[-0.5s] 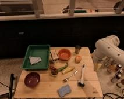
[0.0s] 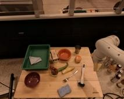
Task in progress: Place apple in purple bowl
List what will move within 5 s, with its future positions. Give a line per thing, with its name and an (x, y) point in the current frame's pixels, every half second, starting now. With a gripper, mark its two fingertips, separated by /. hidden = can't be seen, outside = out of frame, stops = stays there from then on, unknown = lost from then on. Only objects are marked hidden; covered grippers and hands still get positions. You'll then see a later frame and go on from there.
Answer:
robot's right gripper: (96, 71)/(92, 57) (96, 71)/(92, 57) (96, 71)/(92, 57) (89, 70)/(86, 57) (87, 68)/(83, 56) (84, 67)/(81, 55) (82, 66)/(79, 54) (80, 65)/(76, 53) (79, 64)/(75, 53) (79, 64)/(74, 53) (83, 63)/(77, 53)

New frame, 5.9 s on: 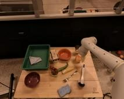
red-yellow apple: (78, 59) (78, 59) (78, 58) (78, 58) (75, 57) (72, 57) (69, 56) (66, 55) (63, 56) (60, 58) (56, 60)
robot's right gripper: (82, 63)/(75, 54) (82, 62)/(75, 53) (82, 62)/(76, 55) (79, 60)/(78, 58) (78, 58)/(78, 58) (77, 56)/(77, 56) (76, 55)/(76, 55) (68, 55)/(67, 55) (61, 56)/(60, 55) (55, 56)/(54, 56) (49, 58)/(49, 57)

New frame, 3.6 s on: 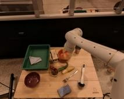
red-yellow apple: (66, 55) (62, 57) (59, 59) (56, 61) (52, 63) (49, 65) (45, 67) (42, 69) (39, 71) (35, 73) (32, 75)
white drink carton: (54, 56) (54, 56) (55, 57) (55, 57) (55, 58) (55, 58) (55, 59) (55, 59) (55, 59) stops
robot's right gripper: (67, 55)/(66, 55) (60, 56)/(60, 55) (54, 56)/(53, 56) (48, 58)/(48, 58) (44, 60)/(44, 60) (42, 63)/(41, 63) (38, 66)/(37, 66) (35, 69)/(35, 69) (33, 72)/(32, 72) (33, 73)/(32, 73) (31, 75)/(30, 75)

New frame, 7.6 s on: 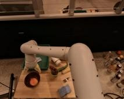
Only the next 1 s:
red-yellow apple: (34, 82) (33, 79) (34, 80)
robot's right gripper: (39, 74)/(24, 76) (40, 72)/(25, 74) (40, 72)/(25, 74)

